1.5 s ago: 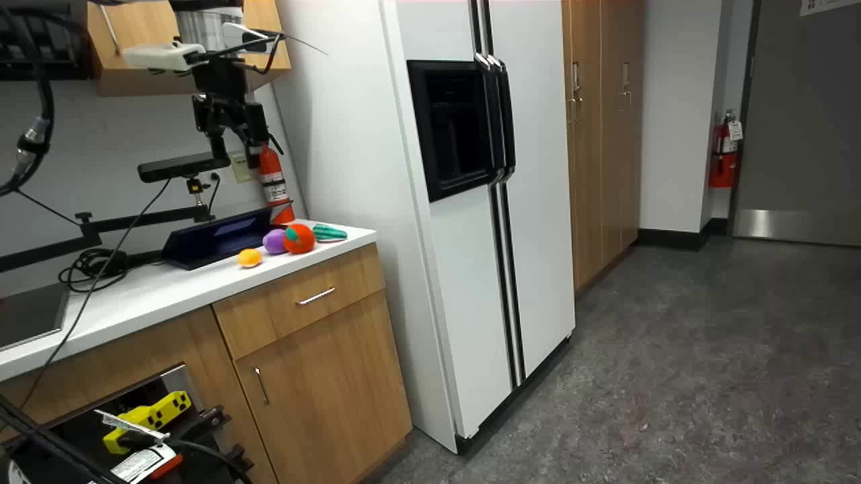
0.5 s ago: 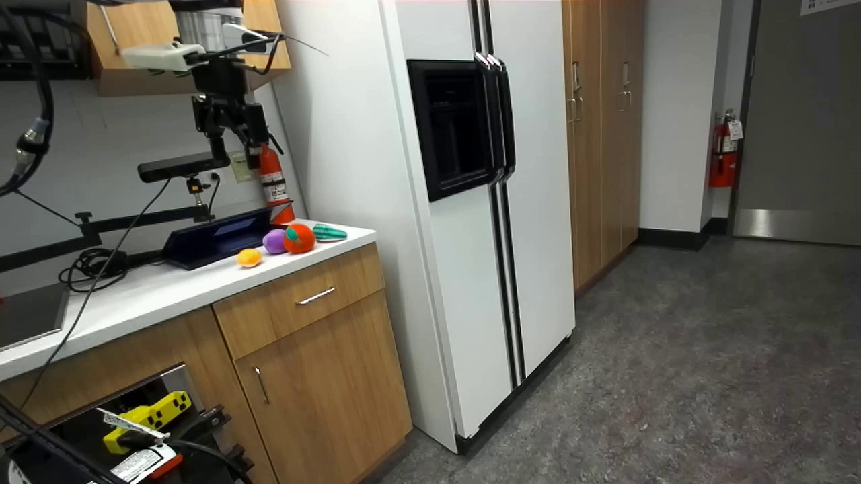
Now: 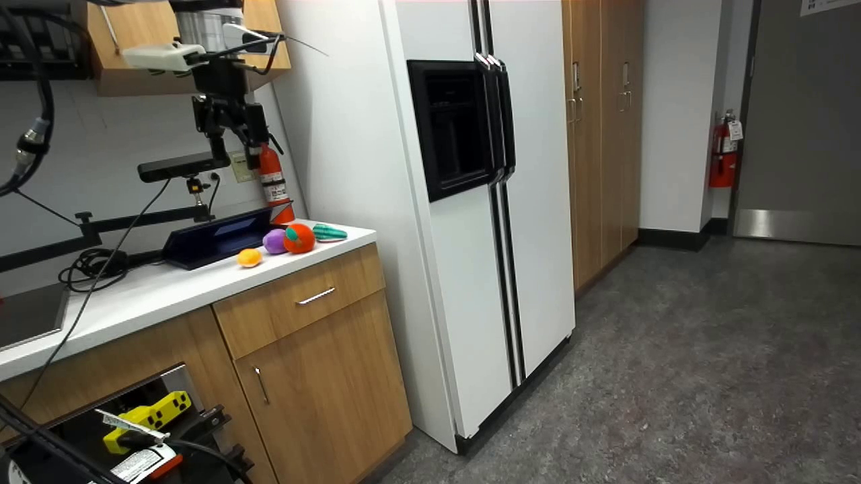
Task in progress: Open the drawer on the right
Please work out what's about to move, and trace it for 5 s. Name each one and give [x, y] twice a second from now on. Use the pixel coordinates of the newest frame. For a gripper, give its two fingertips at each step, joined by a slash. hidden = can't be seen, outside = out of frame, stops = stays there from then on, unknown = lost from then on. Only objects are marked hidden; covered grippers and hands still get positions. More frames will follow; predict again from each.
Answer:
gripper: [255, 167]/[224, 159] [255, 167]/[224, 159] [255, 167]/[224, 159] [255, 167]/[224, 159] [263, 179]/[231, 171] [299, 223]/[267, 217] [307, 235]/[275, 229] [311, 240]/[279, 234] [340, 253]/[308, 247] [347, 256]/[316, 247] [348, 259]/[318, 250]

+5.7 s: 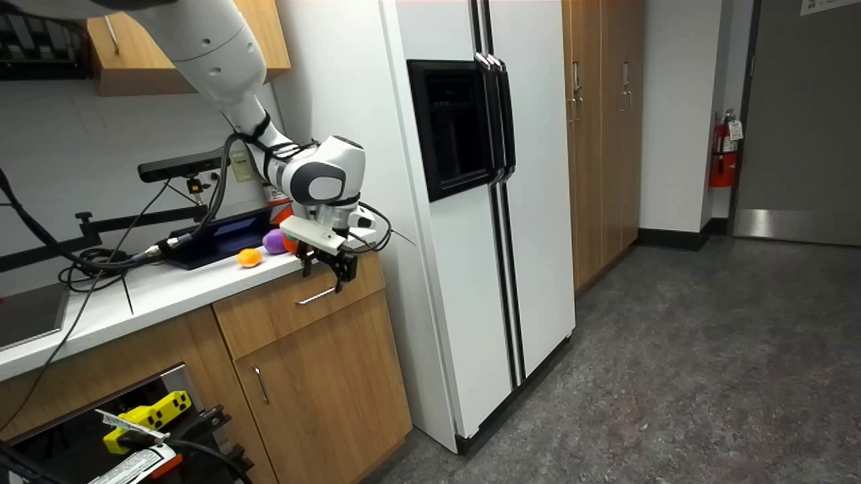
wooden drawer with metal handle: [301, 298] [301, 298] [301, 298] [301, 298] [301, 298] [303, 300] [307, 303] [314, 309] stops
gripper: [337, 290]/[308, 276] [341, 294]/[314, 277] [343, 305]/[317, 287] [343, 310]/[318, 292] [346, 313]/[320, 295] [348, 313]/[321, 296] [357, 314]/[329, 299] [373, 324]/[343, 308] [376, 315]/[344, 301] [352, 277]/[319, 268] [329, 268]/[295, 260]

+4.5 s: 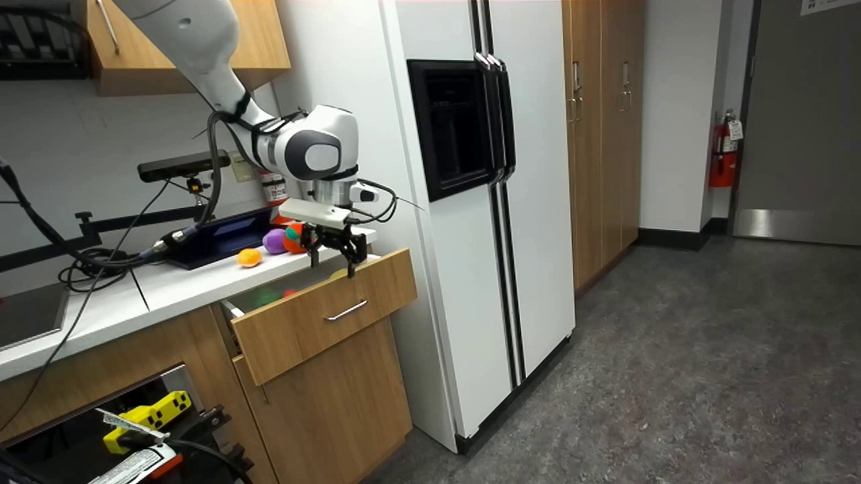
wooden drawer with metal handle: [319, 312] [319, 312] [321, 314] [324, 316] [327, 318] [331, 321] stops
gripper: [350, 276]/[317, 267] [328, 269]/[294, 261] [315, 291]/[298, 286] [314, 298]/[313, 298] [336, 296]/[335, 296] [342, 288]/[341, 288] [342, 287]/[341, 287] [357, 280]/[356, 280] [363, 273]/[363, 273] [363, 271]/[349, 271] [371, 265]/[337, 264]

